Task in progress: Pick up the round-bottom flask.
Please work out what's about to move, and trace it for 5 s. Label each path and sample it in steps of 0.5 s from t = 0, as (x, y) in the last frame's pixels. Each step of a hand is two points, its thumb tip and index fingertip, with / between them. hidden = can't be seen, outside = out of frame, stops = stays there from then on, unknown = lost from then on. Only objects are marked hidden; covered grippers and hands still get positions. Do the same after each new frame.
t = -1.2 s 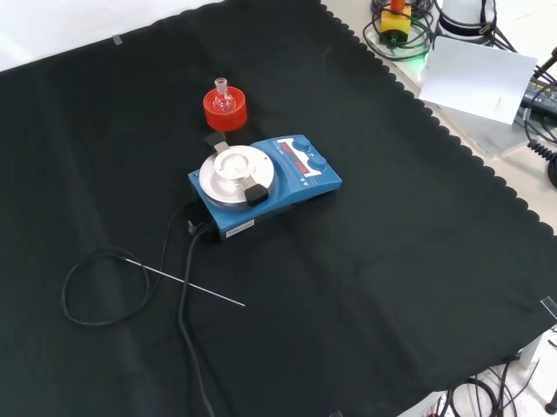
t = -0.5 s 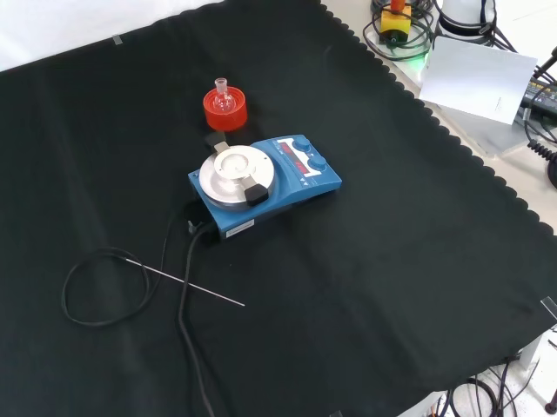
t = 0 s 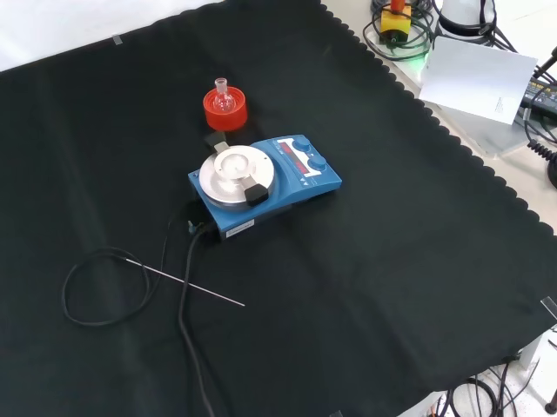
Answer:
five-fingered robot hand: outside outside outside (227, 37)/(188, 30) (223, 40)/(184, 29) (231, 56)/(193, 47) (234, 67)/(198, 58) (235, 76)/(201, 67) (237, 84)/(204, 76) (236, 88)/(205, 80) (234, 91)/(204, 83)

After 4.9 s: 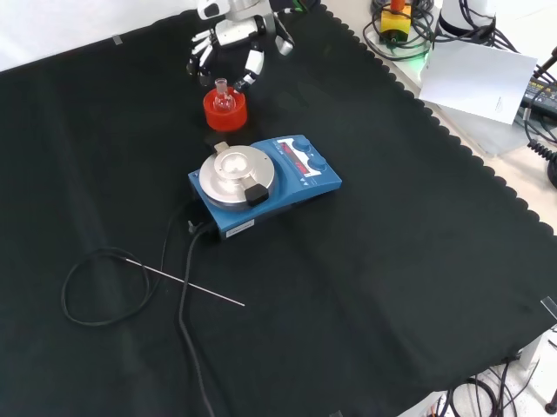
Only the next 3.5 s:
glass round-bottom flask: (224, 98) (224, 98) (223, 98) (223, 98) (222, 98) (222, 98) (220, 89) (221, 72)
five-fingered robot hand: (236, 91)/(205, 83) (230, 90)/(203, 83) (228, 89)/(207, 83) (228, 90)/(209, 84) (228, 91)/(209, 85) (229, 93)/(210, 86) (227, 83)/(208, 77) (229, 64)/(209, 61)

